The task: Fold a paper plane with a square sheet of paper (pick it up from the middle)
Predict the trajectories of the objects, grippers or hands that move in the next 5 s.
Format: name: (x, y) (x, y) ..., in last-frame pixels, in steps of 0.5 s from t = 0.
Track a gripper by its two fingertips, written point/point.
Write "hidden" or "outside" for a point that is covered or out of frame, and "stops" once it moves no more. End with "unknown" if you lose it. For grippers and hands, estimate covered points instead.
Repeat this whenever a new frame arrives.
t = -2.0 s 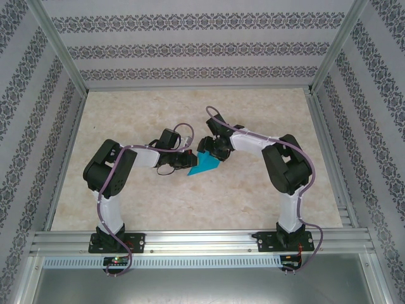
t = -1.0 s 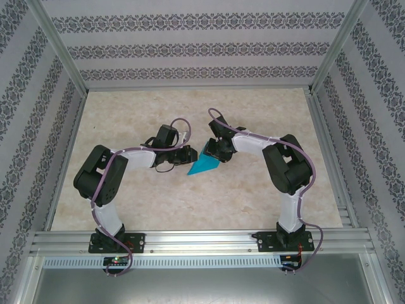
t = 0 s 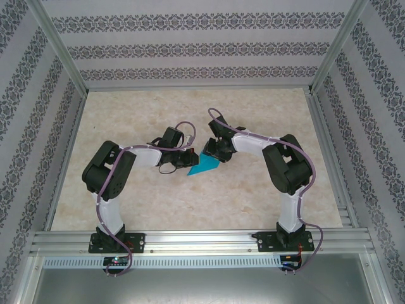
robot's right gripper: (207, 155)/(215, 158) (207, 155)/(215, 158) (207, 154)/(215, 158) (206, 154)/(215, 159) (205, 153)/(215, 158) (205, 151)/(205, 151) (200, 159)/(200, 159) (202, 161)/(202, 161) stops

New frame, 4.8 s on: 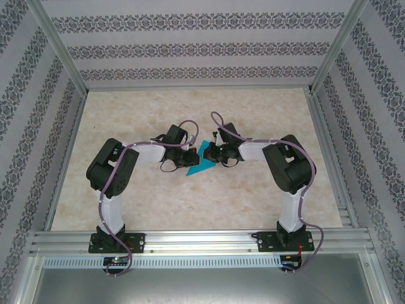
robot's left gripper: (199, 164)/(199, 164) (197, 164)/(197, 164) (197, 163)/(197, 163) (197, 163)/(197, 163) (197, 163)/(198, 163) (198, 163)/(198, 163) (199, 166)/(201, 165) (196, 169)/(198, 168) (191, 169)/(192, 169) (187, 173)/(188, 173) (192, 164)/(193, 163)
robot's right gripper: (203, 158)/(203, 158) (202, 156)/(203, 156) (212, 147)/(212, 147) (222, 137)/(222, 137) (204, 149)/(204, 149) (201, 156)/(202, 156) stops

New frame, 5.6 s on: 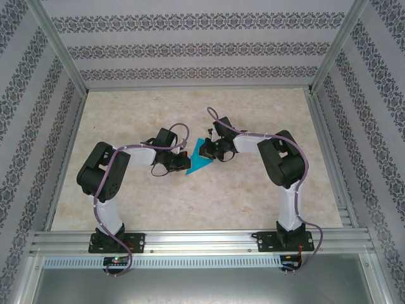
robot's left gripper: (190, 168)/(190, 167) (190, 168)/(190, 168) (190, 168)/(190, 168) (193, 165)/(193, 165) (190, 170)/(190, 170) (186, 175)/(186, 175) (189, 170)/(190, 170) stops
robot's right gripper: (199, 155)/(200, 156) (196, 156)/(196, 156) (194, 160)/(194, 160) (194, 160)/(194, 160) (194, 160)/(194, 160) (194, 160)/(194, 160) (194, 160)/(194, 160) (193, 158)/(193, 158) (191, 163)/(191, 164) (191, 163)/(192, 163) (196, 158)/(196, 158)

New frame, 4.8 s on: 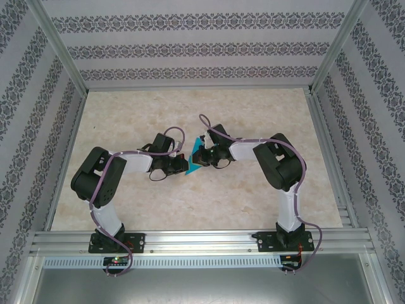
blue folded paper: (199, 155) (199, 155) (199, 155) (199, 155) (198, 155) (198, 156) (198, 155) (197, 146) (193, 134) (190, 133) (188, 131)
robot's left gripper: (188, 169)/(188, 169) (187, 170)/(187, 170) (187, 170)/(187, 170) (180, 161)/(187, 159) (190, 160)/(193, 160) (189, 161)/(190, 160) (187, 160)/(190, 158) (177, 158)/(186, 149) (185, 148)/(190, 139) (187, 140)/(188, 138) (185, 139)/(185, 139)
robot's right gripper: (192, 162)/(193, 162) (203, 149)/(203, 149) (213, 137)/(216, 139) (203, 149)/(210, 153) (200, 152)/(205, 156) (198, 150)/(203, 154) (196, 150)/(197, 151) (195, 136)/(196, 136) (192, 130)/(193, 131) (192, 131)/(192, 132) (212, 124)/(220, 132)

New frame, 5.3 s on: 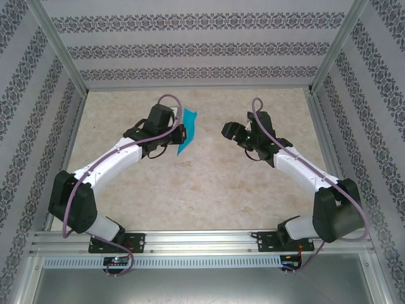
blue folded paper: (186, 130) (185, 140) (184, 151) (184, 153) (186, 154) (194, 156) (196, 156) stops
robot's left gripper: (183, 134)/(184, 134) (174, 144)/(176, 145) (176, 149)/(194, 149) (145, 153)/(165, 147) (143, 154)/(162, 146) (148, 155)/(166, 146) (156, 155)/(172, 145) (165, 159)/(181, 149) (179, 166)/(192, 158) (186, 168)/(195, 161) (188, 166)/(196, 160)
robot's right gripper: (224, 130)/(236, 138) (238, 137)/(251, 145) (231, 145)/(243, 151) (181, 159)/(187, 160) (182, 163)/(188, 163) (200, 168)/(206, 166) (200, 157)/(207, 158) (197, 157)/(202, 158) (200, 160)/(205, 162) stops

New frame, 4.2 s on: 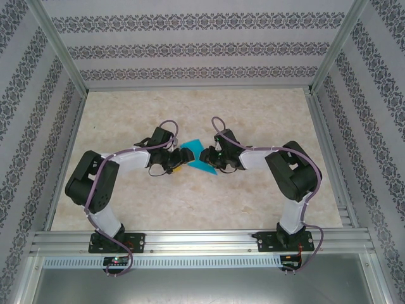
robot's left gripper: (181, 168)/(193, 161) (186, 167)/(195, 161) (188, 167)/(196, 160) (190, 165)/(197, 159) (194, 160)/(198, 157) (192, 160)/(196, 157) (194, 158)/(194, 158) stops
robot's right gripper: (201, 159)/(205, 162) (202, 158)/(206, 161) (202, 158)/(206, 161) (202, 158)/(206, 161) (201, 157)/(206, 160) (203, 156)/(207, 159) (202, 154)/(210, 158) (200, 159)/(209, 155) (198, 166)/(206, 159) (200, 165)/(205, 159) (201, 161)/(202, 161)

